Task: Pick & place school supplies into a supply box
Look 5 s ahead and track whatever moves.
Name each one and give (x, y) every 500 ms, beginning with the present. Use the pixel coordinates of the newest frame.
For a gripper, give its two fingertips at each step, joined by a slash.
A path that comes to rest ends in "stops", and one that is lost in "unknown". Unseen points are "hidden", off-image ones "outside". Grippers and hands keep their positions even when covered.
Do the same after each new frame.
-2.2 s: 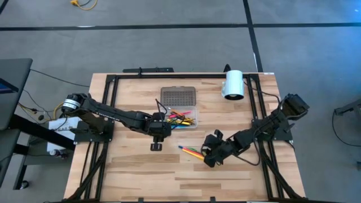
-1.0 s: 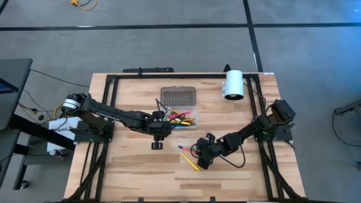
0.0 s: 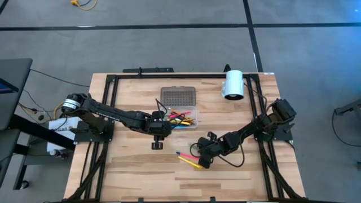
green pen: (199, 150) (198, 147) (196, 145) (194, 144) (188, 132) (179, 119) (178, 119) stops
robot's left gripper: (166, 130)/(166, 135) (166, 129)/(166, 133) (166, 129)/(166, 133) (166, 129)/(166, 133) (160, 130)/(160, 135) (158, 126)/(158, 130) (157, 124)/(157, 129) (157, 124)/(158, 128) (157, 124)/(158, 128) (166, 129)/(166, 133) (176, 137)/(175, 142)
robot's right gripper: (199, 151)/(200, 148) (200, 148)/(200, 147) (198, 145)/(199, 144) (196, 145)/(196, 144) (190, 137)/(190, 137) (182, 121)/(183, 120) (180, 115)/(180, 115) (180, 116)/(180, 115) (178, 119)/(179, 115) (182, 137)/(183, 133) (202, 153)/(204, 149)

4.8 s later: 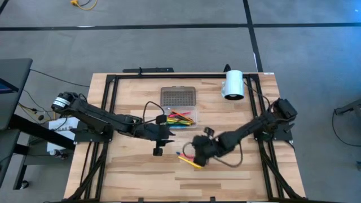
pink pen with blue tip: (192, 157) (192, 157) (192, 157) (192, 157) (192, 157) (192, 157) (192, 157) (194, 155) (196, 151) (194, 134) (182, 118)
robot's left gripper: (175, 135)/(174, 140) (179, 143)/(177, 148) (182, 150)/(181, 154) (181, 152)/(179, 156) (180, 150)/(179, 153) (180, 149)/(179, 153) (180, 150)/(179, 154) (179, 152)/(179, 152) (183, 150)/(183, 151) (183, 134)/(183, 135) (170, 120)/(170, 120)
robot's right gripper: (194, 148)/(196, 143) (212, 160)/(214, 156) (214, 160)/(217, 156) (215, 159)/(218, 155) (215, 159)/(218, 155) (214, 157)/(217, 154) stops

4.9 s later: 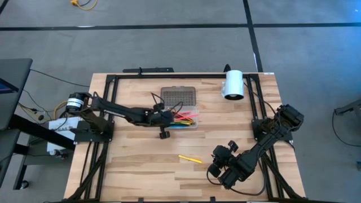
robot's left gripper: (171, 121)/(171, 121) (168, 119)/(168, 119) (167, 118)/(168, 121) (167, 118)/(168, 122) (165, 119)/(166, 123) (161, 122)/(161, 127) (157, 123)/(158, 128) stops
robot's right gripper: (212, 155)/(215, 152) (212, 155)/(215, 151) (212, 154)/(215, 150) (209, 153)/(212, 149) (202, 151)/(205, 147) (195, 159)/(196, 155) (196, 166)/(197, 162) (193, 167)/(194, 162) (195, 159)/(195, 155) stops

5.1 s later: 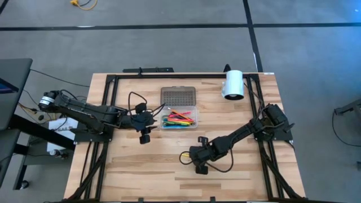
green pen: (176, 120) (176, 120) (176, 120) (176, 120) (176, 120) (176, 120) (176, 120) (176, 120) (176, 120) (175, 122) (176, 129)
yellow pen: (193, 157) (193, 157) (193, 157) (191, 155) (186, 146) (182, 133) (178, 115) (177, 113) (176, 118) (176, 121) (177, 129)
clear supply box with gray lid: (179, 108) (179, 108) (179, 108) (179, 108) (179, 108) (179, 108) (179, 108) (179, 108) (179, 108) (178, 109) (178, 115)
robot's left gripper: (156, 122)/(157, 126) (157, 121)/(157, 126) (157, 121)/(158, 126) (157, 121)/(158, 126) (156, 122)/(157, 126) (152, 124)/(153, 129) (150, 127)/(151, 132) stops
robot's right gripper: (196, 158)/(196, 157) (196, 158)/(196, 157) (195, 158)/(196, 157) (194, 156)/(194, 155) (191, 151)/(192, 150) (185, 136)/(185, 135) (182, 118)/(182, 117) (179, 116)/(180, 114) (176, 114)/(177, 112) (176, 122)/(178, 120) (177, 128)/(178, 127)

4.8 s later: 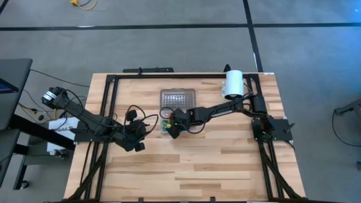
green pen: (175, 125) (177, 136) (182, 150) (185, 153) (187, 157) (190, 160) (190, 160) (189, 158) stops
yellow pen: (177, 126) (179, 135) (185, 147) (187, 149) (188, 150) (190, 152) (191, 152) (191, 149) (191, 147) stops
clear supply box with gray lid: (178, 111) (178, 121) (186, 134) (187, 138) (188, 141) (189, 144) (189, 144) (188, 142) (187, 140) stops
robot's left gripper: (149, 126)/(151, 131) (149, 124)/(151, 129) (149, 120)/(151, 124) (149, 118)/(151, 123) (149, 118)/(151, 123) (149, 113)/(151, 118) (149, 111)/(151, 116) (146, 107)/(148, 112) (141, 103)/(143, 107) stops
robot's right gripper: (176, 127)/(178, 125) (179, 136)/(180, 135) (188, 153)/(188, 151) (196, 163)/(196, 160) (191, 154)/(192, 152) (191, 155)/(193, 154) (192, 156)/(194, 155) (190, 154)/(191, 152) (189, 150)/(191, 148) (189, 150)/(195, 146) (184, 142)/(190, 138)

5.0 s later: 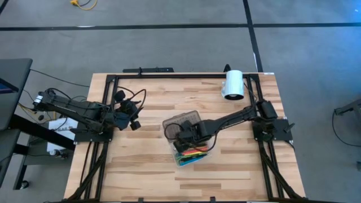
green pen: (188, 155) (188, 155) (188, 155) (189, 158) (191, 161) (192, 165) (190, 163) (190, 162) (196, 161) (198, 158) (198, 158)
yellow pen: (192, 144) (192, 143) (191, 144) (192, 146) (194, 149) (196, 152) (194, 150) (193, 149) (196, 147) (194, 146) (193, 146)
clear supply box with gray lid: (187, 139) (187, 139) (187, 139) (188, 142) (189, 145) (190, 148) (186, 147) stops
robot's right gripper: (184, 142)/(190, 138) (180, 131)/(186, 128) (183, 136)/(188, 133) (183, 138)/(188, 134) (184, 145)/(189, 140) (185, 143)/(191, 140) (183, 148)/(189, 145) (182, 146)/(185, 142) (184, 149)/(184, 143) (179, 147)/(179, 141) (176, 147)/(177, 141)

